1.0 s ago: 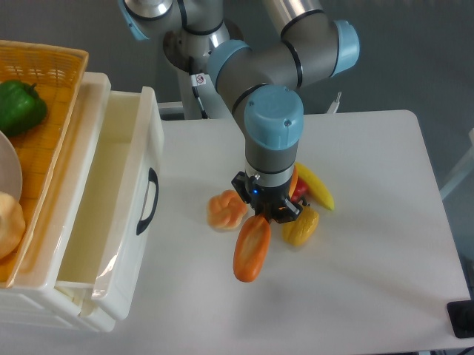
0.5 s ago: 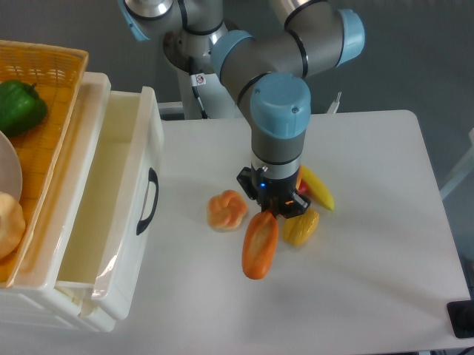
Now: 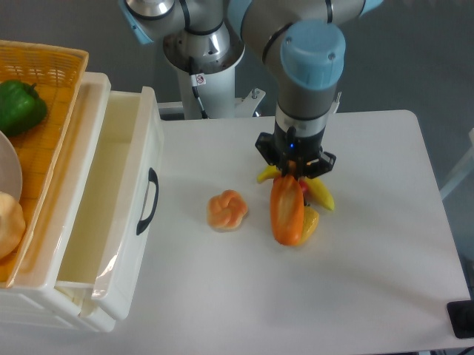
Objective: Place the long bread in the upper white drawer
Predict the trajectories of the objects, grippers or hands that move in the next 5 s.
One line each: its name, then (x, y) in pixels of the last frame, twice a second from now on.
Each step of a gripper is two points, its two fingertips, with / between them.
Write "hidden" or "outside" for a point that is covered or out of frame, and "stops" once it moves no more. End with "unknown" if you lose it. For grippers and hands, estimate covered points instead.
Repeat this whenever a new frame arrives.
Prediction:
long bread loaf: (293, 180) (273, 155) (221, 161) (182, 158) (147, 152) (129, 158) (119, 163) (114, 169) (109, 170) (105, 170) (102, 172)
gripper: (292, 181)/(292, 181) (274, 151)/(274, 151) (223, 156)/(223, 156) (177, 155)/(177, 155) (148, 153)/(148, 153) (129, 159)/(129, 159) (118, 167)/(118, 167) (118, 172)/(107, 170) (106, 173)/(95, 170) (107, 176)/(92, 172) (112, 174)/(87, 167)

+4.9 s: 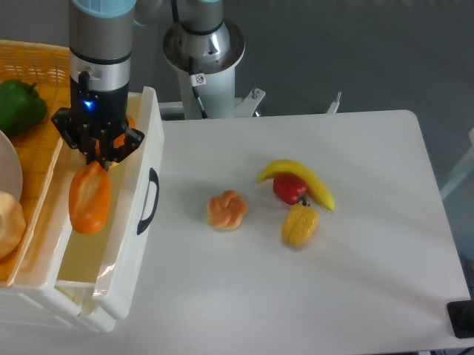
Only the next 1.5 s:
long bread loaf: (101, 171) (107, 185) (115, 217) (115, 217)
gripper: (107, 173)/(92, 169) (136, 175)/(84, 160) (157, 177)/(105, 165) (201, 189)/(151, 176)

